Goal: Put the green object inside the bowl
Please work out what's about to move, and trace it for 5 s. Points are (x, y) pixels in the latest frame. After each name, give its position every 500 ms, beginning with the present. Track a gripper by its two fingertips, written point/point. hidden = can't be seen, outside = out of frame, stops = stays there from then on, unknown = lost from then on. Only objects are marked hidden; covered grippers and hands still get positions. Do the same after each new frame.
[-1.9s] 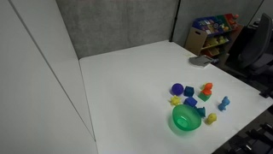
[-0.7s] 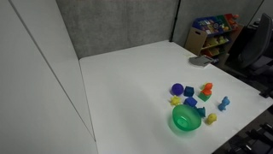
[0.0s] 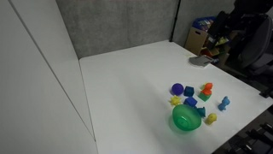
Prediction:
gripper: (232, 48)/(211, 49) (226, 66)/(206, 69) (222, 81)/(204, 84) (220, 92)/(204, 95) (216, 99)/(202, 103) (210, 101)/(199, 106) (209, 101)/(198, 107) (206, 103)/(197, 109) (204, 105)/(195, 111) (205, 107)/(196, 113) (203, 110)/(197, 115)

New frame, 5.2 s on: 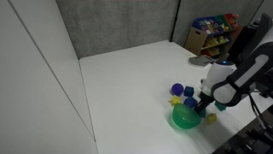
dark teal-green toy: (200, 112) (199, 105) (198, 98) (195, 103) (190, 111) (185, 113) (181, 116) (179, 119) stops
gripper: (202, 110)/(197, 114) (199, 105)/(196, 107) (198, 97)/(195, 98) (195, 101)/(192, 104) (191, 111)/(188, 113) (184, 111)/(181, 113) (188, 107)/(180, 112) (198, 96)/(186, 102) (214, 83)/(199, 87) (234, 67)/(217, 70) (263, 52)/(243, 54)

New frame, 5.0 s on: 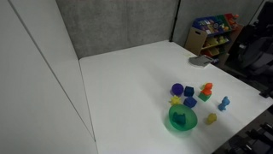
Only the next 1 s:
gripper: (263, 52)/(243, 54) outside/(271, 46) outside

